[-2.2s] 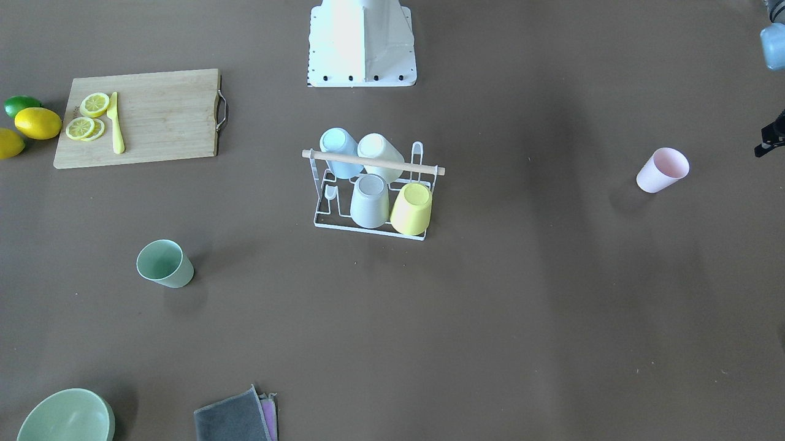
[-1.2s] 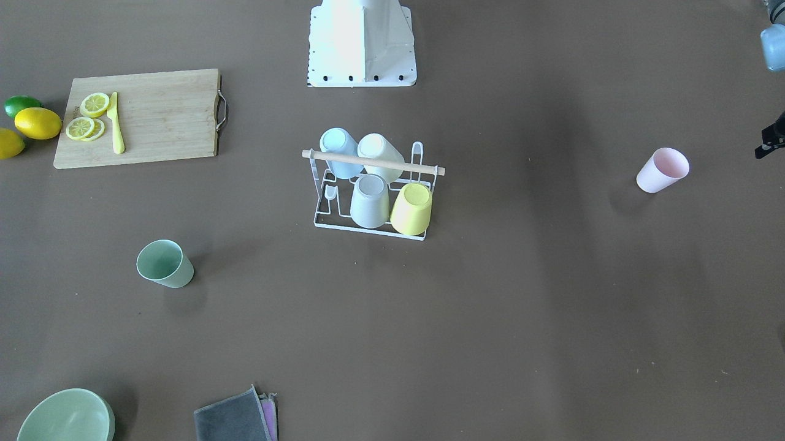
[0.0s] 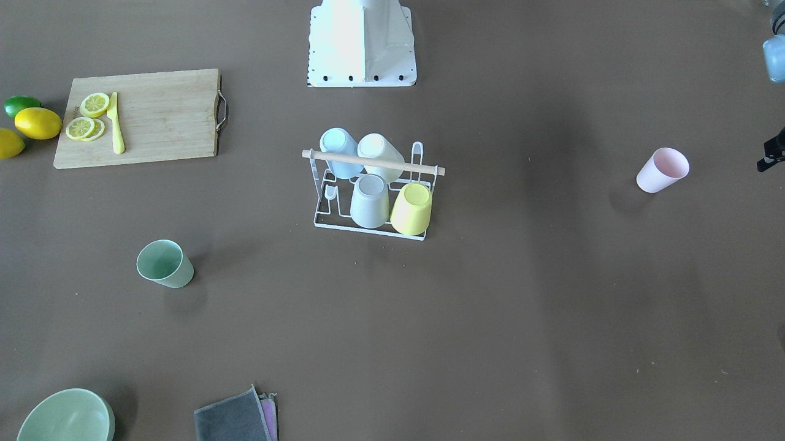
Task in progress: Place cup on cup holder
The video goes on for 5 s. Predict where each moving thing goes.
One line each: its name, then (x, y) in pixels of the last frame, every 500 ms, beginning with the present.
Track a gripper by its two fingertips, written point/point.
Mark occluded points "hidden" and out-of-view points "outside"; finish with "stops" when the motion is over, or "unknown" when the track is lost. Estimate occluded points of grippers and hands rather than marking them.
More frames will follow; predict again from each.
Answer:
robot's left gripper: outside/(761, 169) outside/(765, 190) outside/(767, 210) outside/(764, 214) outside/(764, 213) outside/(758, 219) outside/(739, 234) (751, 234)/(698, 232) (720, 225)/(668, 221) (701, 209)/(652, 199) (694, 189)/(648, 177)
robot's right gripper: outside outside outside outside outside (29, 204)/outside (101, 228)/(41, 241) (149, 283)/(89, 297) (168, 310)/(114, 329) (181, 310)/(130, 325) (194, 298)/(145, 308)

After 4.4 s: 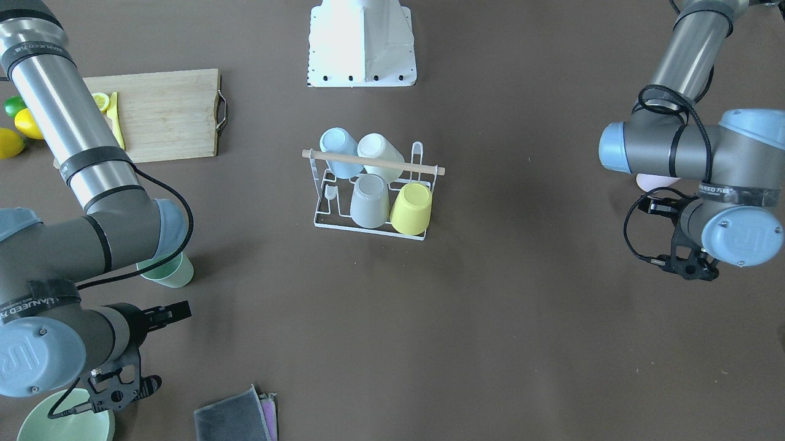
green cup: (166, 263) (166, 263) (166, 263) hidden hidden hidden hidden hidden (154, 295) (158, 311) (161, 323)
pink cup: (662, 170) hidden hidden hidden hidden hidden (662, 170) (666, 172) (662, 181) (639, 203) (615, 218)
robot's left gripper: (704, 211)/(654, 202) (695, 194)/(649, 182) (695, 183)/(650, 170) (692, 186)/(649, 167) (688, 189)/(650, 166) (685, 184)/(648, 163) (685, 175)/(648, 157) (684, 169)/(652, 154) (690, 182)/(661, 169) (659, 223)/(630, 208) (627, 221)/(599, 204)
robot's right gripper: (180, 312)/(128, 327) (191, 300)/(142, 311) (203, 284)/(156, 292) (201, 272)/(154, 279) (197, 265)/(148, 272) (192, 263)/(151, 271) (175, 275)/(137, 280) (180, 285)/(140, 294) (196, 301)/(153, 317) (210, 326)/(167, 347) (200, 316)/(159, 343)

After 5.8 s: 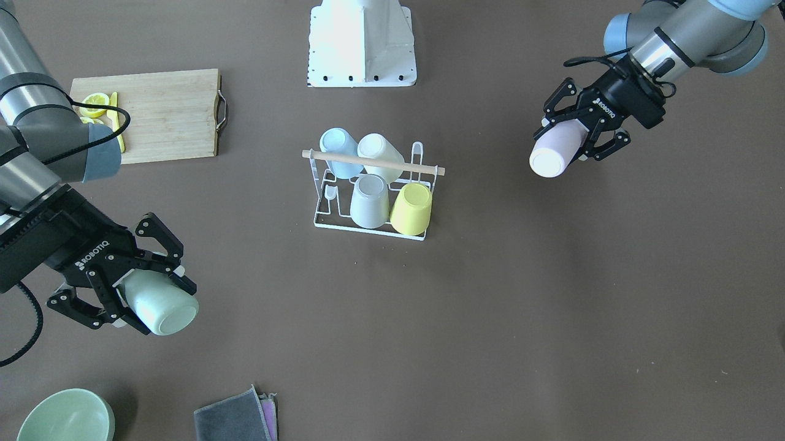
green cup: (158, 301) (218, 267) (278, 233) (315, 209) (331, 195) (339, 188) (341, 185) (339, 184) (334, 185) (329, 199) (329, 205)
pink cup: (558, 147) (522, 127) (486, 106) (459, 103) (440, 116) (430, 128) (426, 139) (424, 145) (424, 149) (423, 160) (422, 165)
robot's left gripper: (561, 164)/(535, 140) (512, 140)/(488, 111) (482, 124)/(455, 98) (465, 121)/(435, 100) (445, 135)/(414, 116) (442, 152)/(410, 135) (436, 161)/(404, 144) (434, 165)/(403, 148) (435, 168)/(404, 152) (443, 171)/(402, 151) (451, 163)/(409, 141)
robot's right gripper: (196, 294)/(156, 330) (263, 257)/(230, 293) (317, 219)/(291, 255) (343, 194)/(323, 230) (355, 179)/(338, 216) (366, 173)/(350, 209) (365, 172)/(350, 207) (359, 173)/(344, 208) (355, 170)/(340, 205) (348, 166)/(326, 215) (337, 184)/(310, 235)

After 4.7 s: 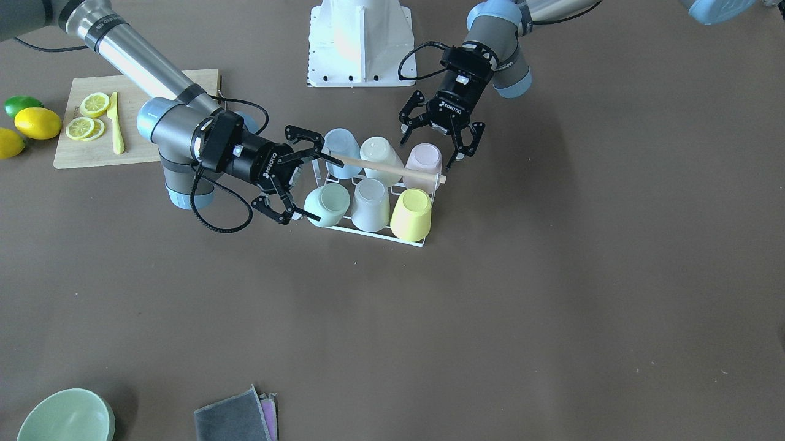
robot's left gripper: (444, 170)/(402, 149) (465, 157)/(421, 135) (539, 178)/(493, 158) (697, 213)/(646, 199) outside outside outside outside outside stops
robot's right gripper: (344, 169)/(322, 219) (340, 193)/(309, 244) (359, 185)/(306, 232) (282, 203)/(216, 234) (130, 224)/(56, 232) outside outside outside outside outside outside

